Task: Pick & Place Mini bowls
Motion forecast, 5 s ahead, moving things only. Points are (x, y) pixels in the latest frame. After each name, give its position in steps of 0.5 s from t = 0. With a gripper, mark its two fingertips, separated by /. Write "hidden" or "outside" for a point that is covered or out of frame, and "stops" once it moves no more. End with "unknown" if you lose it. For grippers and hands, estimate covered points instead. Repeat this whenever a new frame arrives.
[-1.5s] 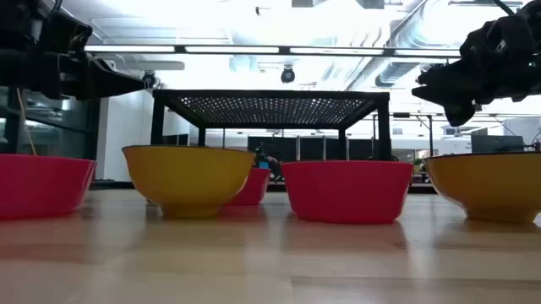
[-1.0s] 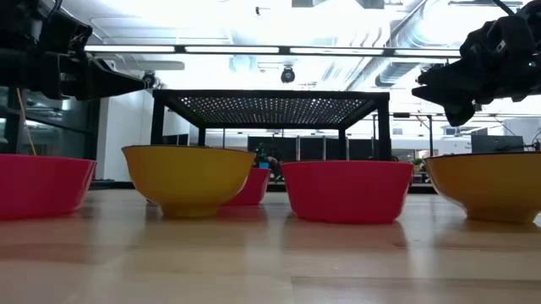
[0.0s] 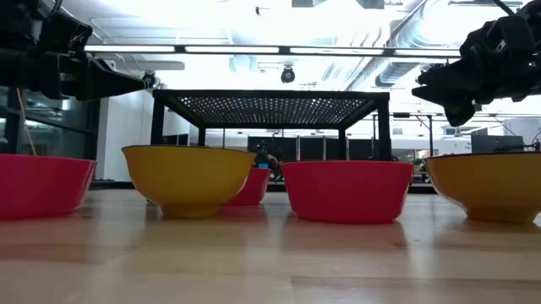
robot's left gripper: (146, 88)/(144, 89) (146, 88)/(144, 89) (146, 88)/(144, 89) (146, 88)/(144, 89) (146, 88)/(144, 89) (146, 88)/(144, 89) (146, 87)/(143, 87) (142, 64)/(138, 64) (120, 73)/(115, 70) (102, 81)/(97, 75) (39, 113)/(35, 105)

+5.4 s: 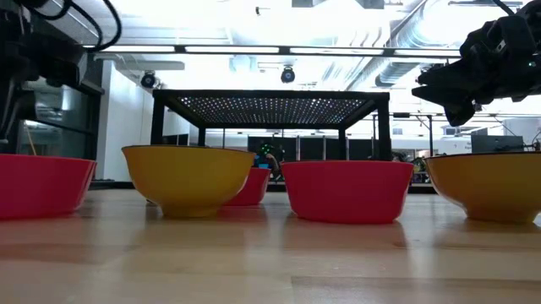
red plastic bowl: (24, 186) (24, 186) (24, 186) (24, 186) (24, 186) (24, 186) (24, 186) (16, 186) (7, 172) (26, 80) (73, 35)
robot's left gripper: outside (36, 133)/(33, 126) (14, 140)/(10, 133) (22, 129)/(17, 126) (36, 148)/(23, 145) (41, 166)/(23, 167) (34, 167)/(23, 167) (28, 167)/(26, 167) (17, 150)/(17, 150) (41, 72)/(41, 72) (105, 33)/(105, 33)

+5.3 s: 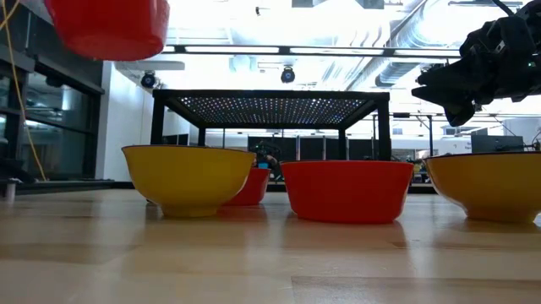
red plastic bowl: (106, 19) (141, 24) (176, 39) (200, 55) (212, 70) (219, 76) (222, 78) (223, 80) stops
robot's left gripper: (121, 35)/(121, 35) (143, 42)/(143, 42) (170, 54)/(170, 54) (183, 69)/(183, 69) (190, 74)/(190, 74) (205, 77)/(205, 77) (205, 81)/(205, 81) (205, 81)/(205, 81) (205, 85)/(205, 85) (207, 88)/(207, 88) (207, 88)/(209, 85)

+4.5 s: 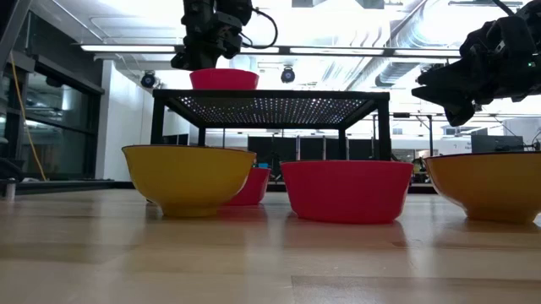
robot's left gripper: (207, 88)/(207, 88) (207, 88)/(209, 85) (204, 91)/(209, 86) (200, 83)/(204, 79) (202, 55)/(200, 48) (199, 12)/(189, 1) outside outside outside outside outside

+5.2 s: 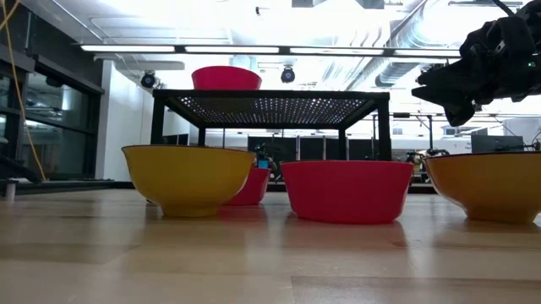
yellow bowl with dark rim: (188, 179) (188, 179) (188, 179) (188, 179) (188, 179) (188, 179) (188, 179) (188, 179) (195, 173) (197, 164) (190, 125)
robot's left gripper: outside (154, 39)/(117, 30) (154, 105)/(121, 107) (140, 129)/(106, 134) (146, 144)/(114, 151) (147, 152)/(115, 159) (151, 164)/(121, 171) (149, 165)/(118, 171) (140, 165)/(137, 166) (139, 163)/(139, 163) (124, 133)/(123, 133)

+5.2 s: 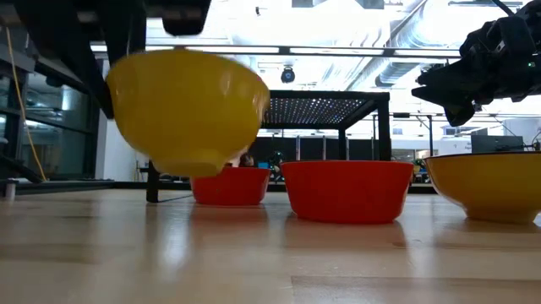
yellow bowl with dark rim: (188, 110) (216, 25) (268, 8) (308, 22) (320, 40) (315, 58) (311, 70) (308, 77) stops
robot's left gripper: (122, 102)/(121, 102) (159, 12)/(159, 12) outside (286, 11)/(286, 11) (302, 34)/(302, 34) (295, 52)/(295, 52) (297, 71)/(296, 71) (291, 71)/(290, 71) (285, 72)/(285, 73) stops

